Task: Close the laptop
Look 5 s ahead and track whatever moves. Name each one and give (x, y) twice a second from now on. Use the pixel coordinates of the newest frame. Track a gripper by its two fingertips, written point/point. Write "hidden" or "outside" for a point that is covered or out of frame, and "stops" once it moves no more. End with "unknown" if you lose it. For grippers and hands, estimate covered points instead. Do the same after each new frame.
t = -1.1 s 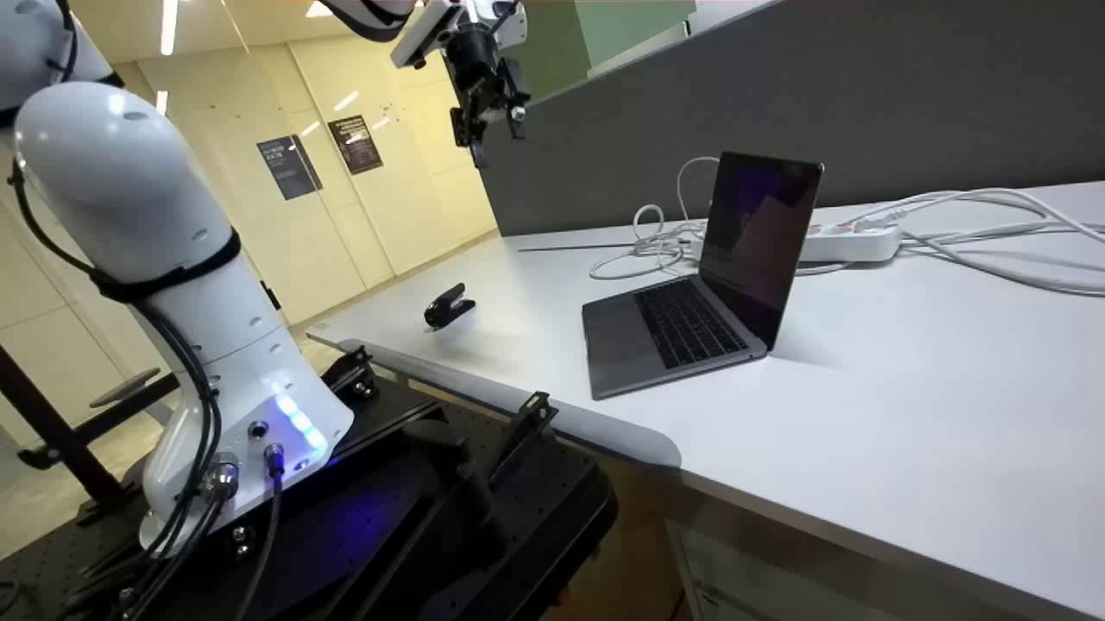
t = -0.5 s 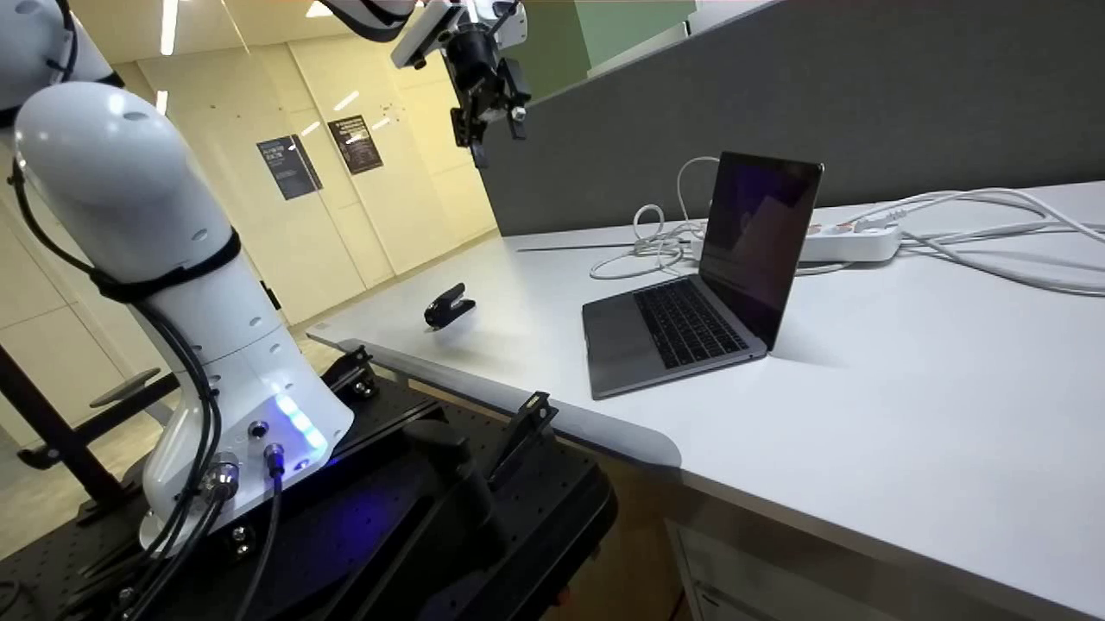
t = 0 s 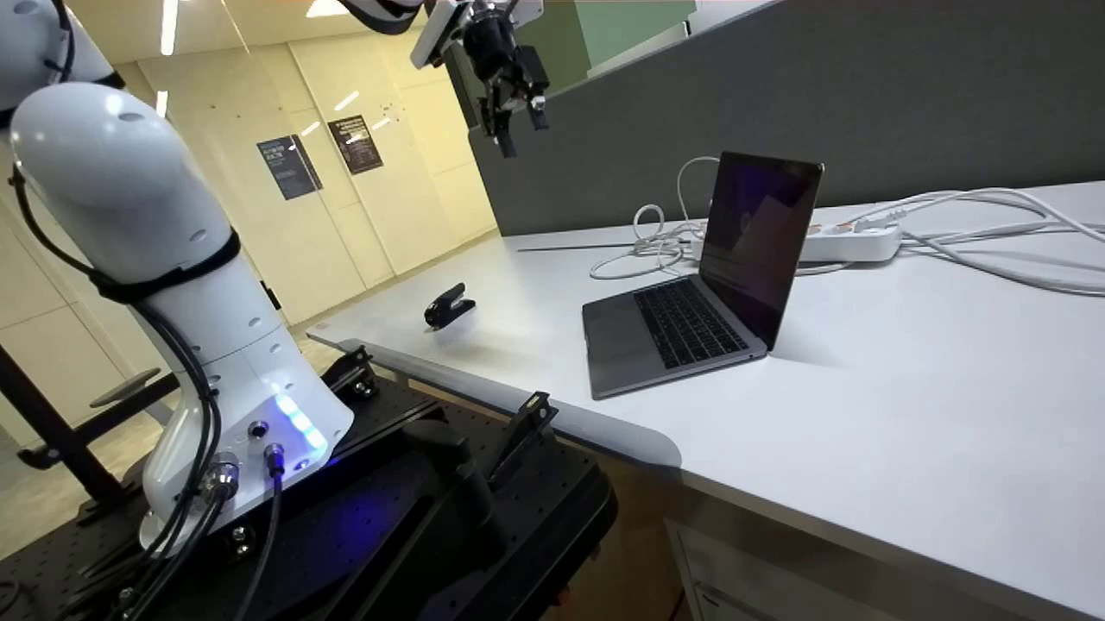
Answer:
gripper: (542, 129)/(512, 155) (598, 103)/(571, 121) (624, 91)/(594, 98) (644, 86)/(617, 88) (699, 84)/(683, 71) (730, 97)/(710, 87) (745, 95)/(712, 92) (762, 100)/(728, 96) (816, 96)/(777, 95) (832, 109)/(791, 110) (818, 141)/(779, 138)

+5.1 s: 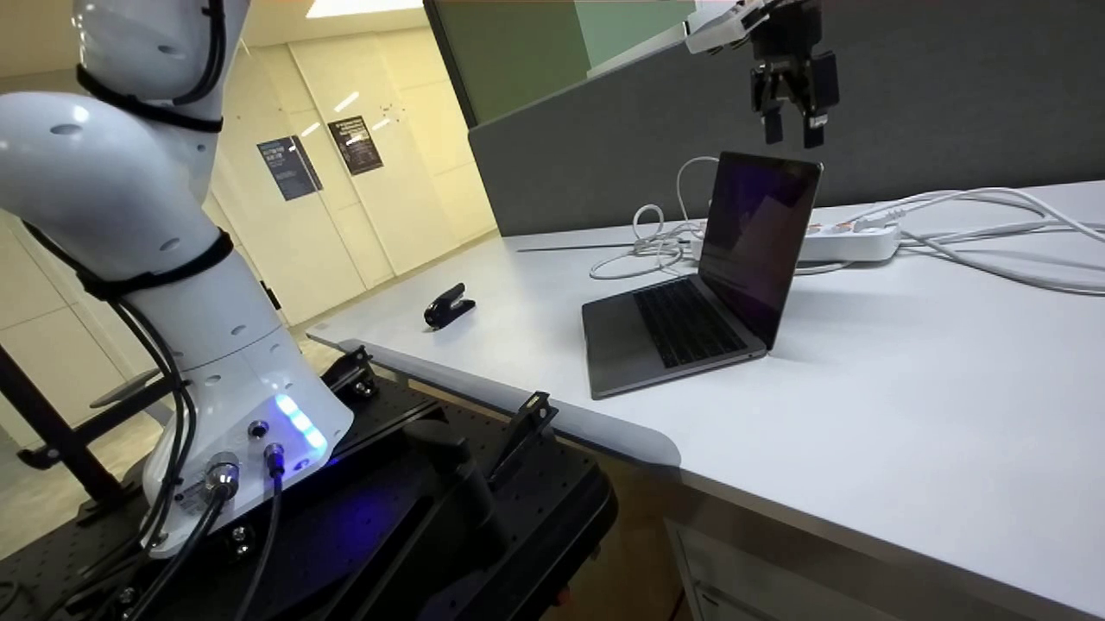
gray laptop: (708, 290) (706, 290) (695, 292) (678, 298) (664, 311) (656, 320) (653, 323) (652, 326) (652, 335) stops
gripper: (813, 145)/(776, 141) (773, 167)/(742, 160) (737, 179)/(712, 170) (705, 184)/(686, 177) (656, 211)/(642, 205) (619, 244)/(606, 237) (618, 245)/(604, 238) (618, 260)/(603, 254) (593, 292)/(578, 284) (584, 309)/(568, 300) (582, 316)/(566, 306)

